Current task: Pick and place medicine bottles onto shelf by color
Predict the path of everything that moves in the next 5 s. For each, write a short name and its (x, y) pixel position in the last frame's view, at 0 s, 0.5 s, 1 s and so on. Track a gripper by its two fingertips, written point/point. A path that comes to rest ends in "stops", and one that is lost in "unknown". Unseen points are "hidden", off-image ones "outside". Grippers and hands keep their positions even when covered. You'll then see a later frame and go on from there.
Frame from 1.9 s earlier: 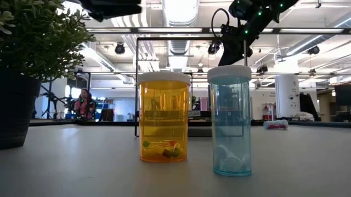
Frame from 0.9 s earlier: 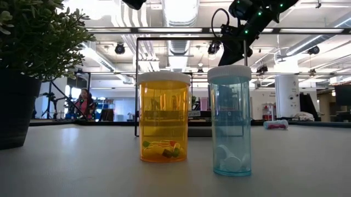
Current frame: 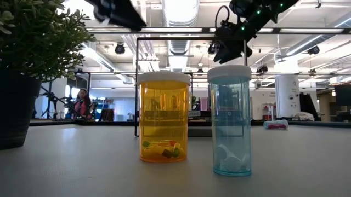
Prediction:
blue bottle with red pills: (276, 125) (276, 125) (276, 125) (276, 125) (276, 125) (276, 125) (276, 125) (277, 125) (272, 125) (263, 125) (256, 125)
robot's left gripper: (142, 17)/(147, 12) (129, 55)/(134, 55) (128, 56)/(134, 57) (128, 57)/(134, 57) (126, 60)/(132, 60) (125, 61)/(130, 62) (123, 62)/(129, 64) (124, 62)/(129, 64) (124, 62)/(129, 64) (122, 65)/(126, 67) (122, 65)/(126, 67)
robot's right gripper: (215, 61)/(220, 63) (252, 82)/(255, 82) (283, 97)/(282, 94) (281, 113)/(276, 111) (274, 113)/(273, 111) (275, 114)/(276, 112) (281, 122)/(277, 120) (286, 132)/(284, 131) (272, 129)/(280, 129) (249, 120)/(258, 123) (254, 103)/(250, 103)

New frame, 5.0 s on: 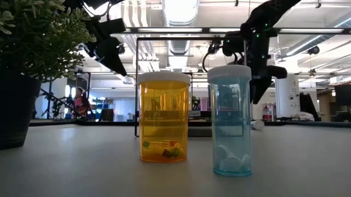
blue bottle with red pills: (256, 125) (256, 125) (256, 125) (256, 125) (262, 125) (261, 125) (261, 125) (258, 121) (246, 108) (228, 98) (216, 95)
robot's right gripper: (254, 103)/(250, 103) (263, 112)/(255, 111) (254, 112)/(245, 110) (264, 117)/(252, 115) (265, 126)/(254, 125) (265, 127)/(256, 126) (268, 128)/(261, 127) (264, 125)/(259, 124) (240, 101)/(239, 101) (223, 79)/(223, 79) (213, 82)/(213, 82)

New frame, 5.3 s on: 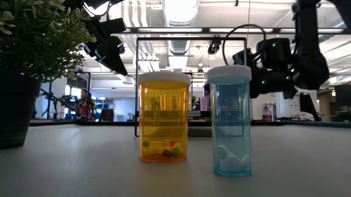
blue bottle with red pills: (210, 94) (204, 91) (201, 90) (193, 94) (189, 97) stops
robot's right gripper: (205, 87)/(204, 87) (199, 93)/(197, 93) (197, 92)/(196, 92) (189, 94)/(188, 94) (188, 99)/(187, 99) (186, 105)/(185, 105) (187, 108)/(186, 109) (188, 109)/(187, 110) (192, 110)/(190, 110) (215, 98)/(213, 98) (222, 75)/(223, 81)

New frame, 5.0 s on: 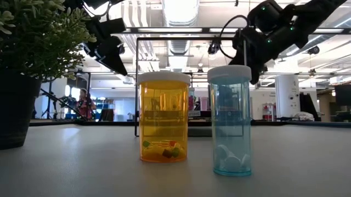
robot's right gripper: (222, 75)/(223, 81) (256, 83)/(256, 88) (305, 83)/(306, 92) outside outside outside outside outside outside outside (332, 68)/(327, 69)

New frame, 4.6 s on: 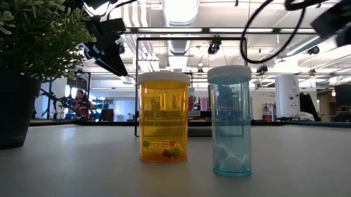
pale yellow-green pill bottle: hidden (309, 77) (267, 93) (233, 97) (217, 98) (212, 99) (207, 100) stops
robot's left gripper: (122, 68)/(127, 67) (122, 68)/(127, 67) (122, 68)/(126, 67) (119, 74)/(122, 74) (117, 76)/(121, 76) (117, 76)/(121, 76) (117, 76)/(120, 76) stops
robot's right gripper: outside (314, 69)/(312, 70) (273, 87)/(273, 87) (240, 88)/(239, 89) (224, 89)/(224, 90) (214, 90)/(214, 90) (210, 90)/(210, 90) (211, 92)/(211, 92) (212, 94)/(212, 94) (210, 94)/(210, 94) (222, 78)/(222, 80)

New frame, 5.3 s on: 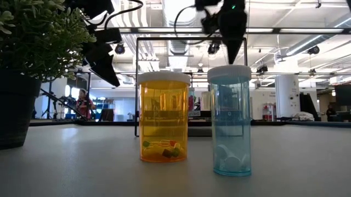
orange pill bottle: (164, 117) (164, 117) (164, 117) (164, 117) (164, 117) (164, 117) (164, 117) (165, 116) (167, 89) (177, 54) (201, 28)
robot's left gripper: (116, 76)/(120, 77) (117, 76)/(120, 76) (116, 76)/(120, 76) (116, 77)/(120, 76) (115, 78)/(118, 78) (108, 82)/(111, 83) stops
robot's right gripper: (230, 63)/(230, 66) (263, 44)/(264, 50) (306, 7)/(290, 28) outside/(221, 20) (185, 33)/(181, 45) (159, 29)/(166, 53) (156, 77)/(171, 90) (157, 93)/(171, 101) (160, 94)/(170, 100) (181, 12)/(185, 33) outside

